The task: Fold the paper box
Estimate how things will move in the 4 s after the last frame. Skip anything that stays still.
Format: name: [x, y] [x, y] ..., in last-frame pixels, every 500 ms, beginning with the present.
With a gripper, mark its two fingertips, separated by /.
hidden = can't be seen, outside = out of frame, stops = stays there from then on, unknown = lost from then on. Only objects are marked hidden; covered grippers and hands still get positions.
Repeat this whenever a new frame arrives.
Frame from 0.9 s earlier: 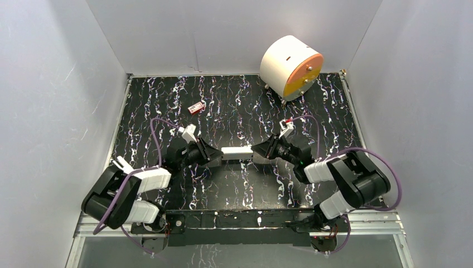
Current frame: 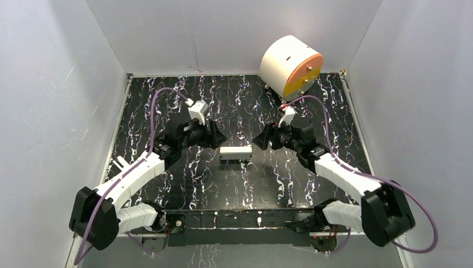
robot's left gripper: [215, 135]/[227, 138] [231, 142]/[239, 156] [236, 149]/[238, 161] [241, 141]/[241, 146] [242, 144]/[242, 151] [241, 145]/[244, 166] [223, 131]/[239, 146] [174, 124]/[196, 122] [147, 136]/[169, 135]
robot's right gripper: [253, 139]/[265, 137] [277, 136]/[295, 130] [290, 144]/[311, 139] [295, 145]/[316, 141] [295, 145]/[316, 141] [295, 144]/[316, 141] [297, 144]/[319, 142] [309, 141]/[332, 141] [317, 141]/[341, 143]

